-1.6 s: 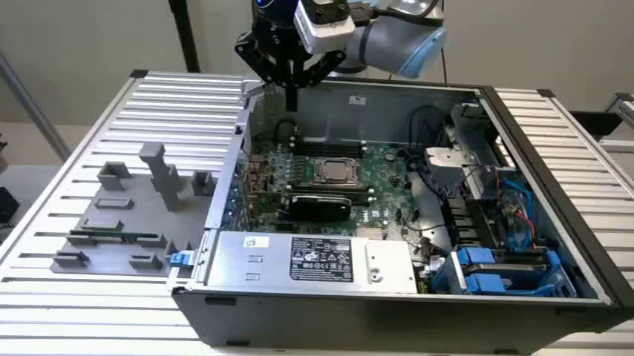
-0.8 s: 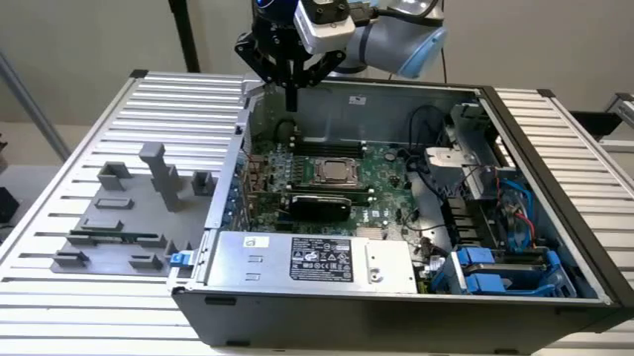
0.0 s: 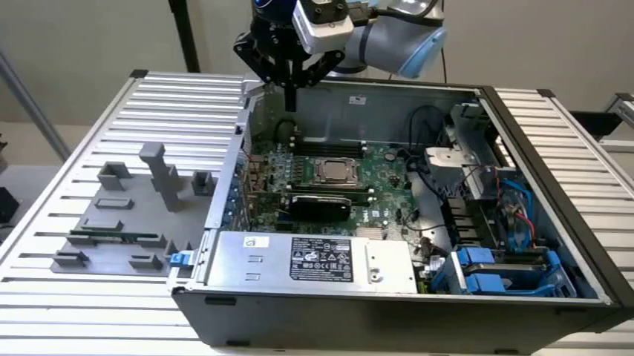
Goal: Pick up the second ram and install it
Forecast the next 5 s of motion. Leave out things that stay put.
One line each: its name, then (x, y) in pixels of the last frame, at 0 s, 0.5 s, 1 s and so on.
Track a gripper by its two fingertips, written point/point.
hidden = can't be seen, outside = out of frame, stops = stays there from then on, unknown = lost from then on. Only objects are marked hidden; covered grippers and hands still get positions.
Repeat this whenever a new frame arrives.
gripper: (291, 109)/(291, 109) (275, 111)/(275, 111) (258, 113)/(258, 113) (241, 115)/(241, 115) (223, 118)/(223, 118) (204, 120)/(204, 120) (185, 122)/(185, 122) (167, 125)/(167, 125) (149, 129)/(149, 129) (131, 133)/(131, 133) (114, 137)/(114, 137)

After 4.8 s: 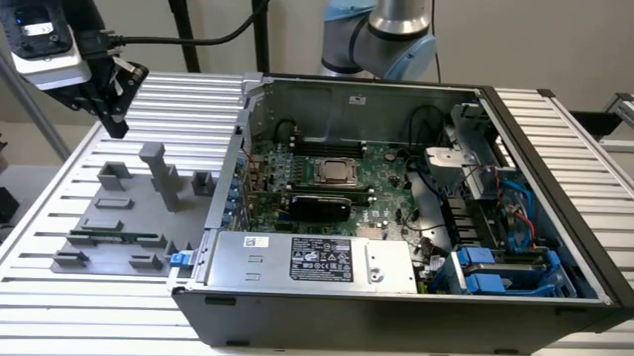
gripper: (121, 135)/(121, 135) (104, 141)/(104, 141) (90, 145)/(90, 145) (83, 147)/(83, 147) (82, 149)/(82, 149) stops

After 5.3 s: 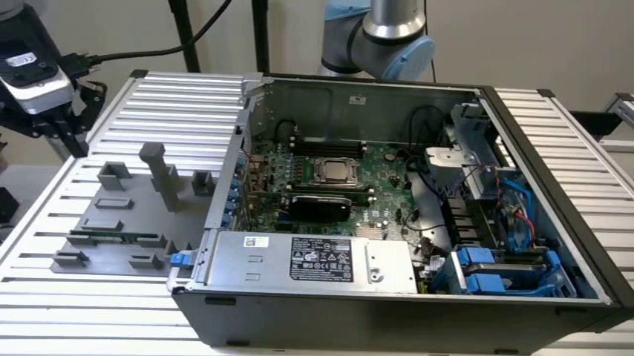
gripper: (84, 154)/(84, 154) (84, 156)/(84, 156) (84, 157)/(84, 157) (84, 159)/(84, 159) (83, 160)/(83, 160) (82, 162)/(82, 162) (81, 164)/(81, 164) (81, 166)/(81, 166) (83, 168)/(83, 168) (85, 169)/(85, 169) (87, 171)/(87, 171)

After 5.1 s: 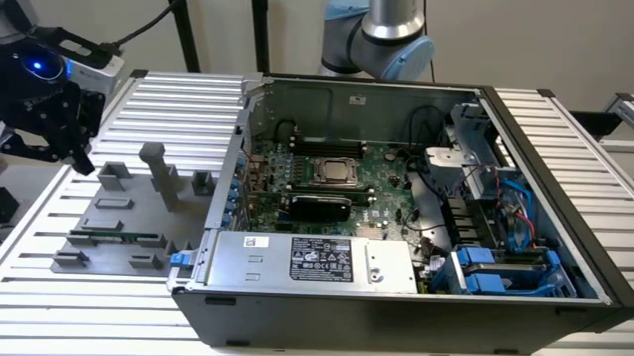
gripper: (87, 172)/(87, 172) (90, 175)/(90, 175) (93, 178)/(93, 178) (96, 181)/(96, 181) (98, 185)/(98, 185) (100, 189)/(100, 189) (109, 164)/(76, 208) (111, 168)/(79, 213) (113, 173)/(82, 218) (114, 180)/(83, 225) (116, 186)/(85, 232)

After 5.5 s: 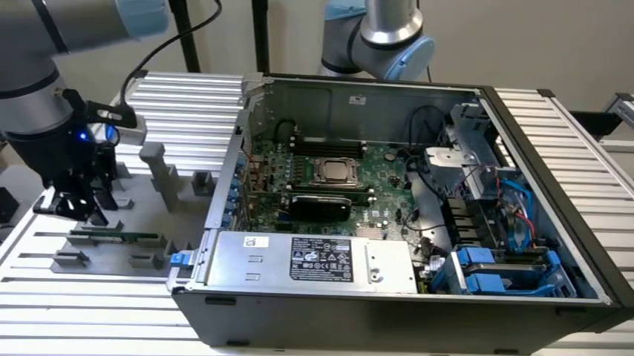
gripper: (118, 190)/(88, 236) (121, 194)/(92, 240) (126, 199)/(97, 245) (128, 203)/(100, 249) (129, 205)/(102, 251) (130, 206)/(103, 252) (131, 209)/(104, 254) (127, 221)/(113, 246) (123, 236)/(123, 236) stops

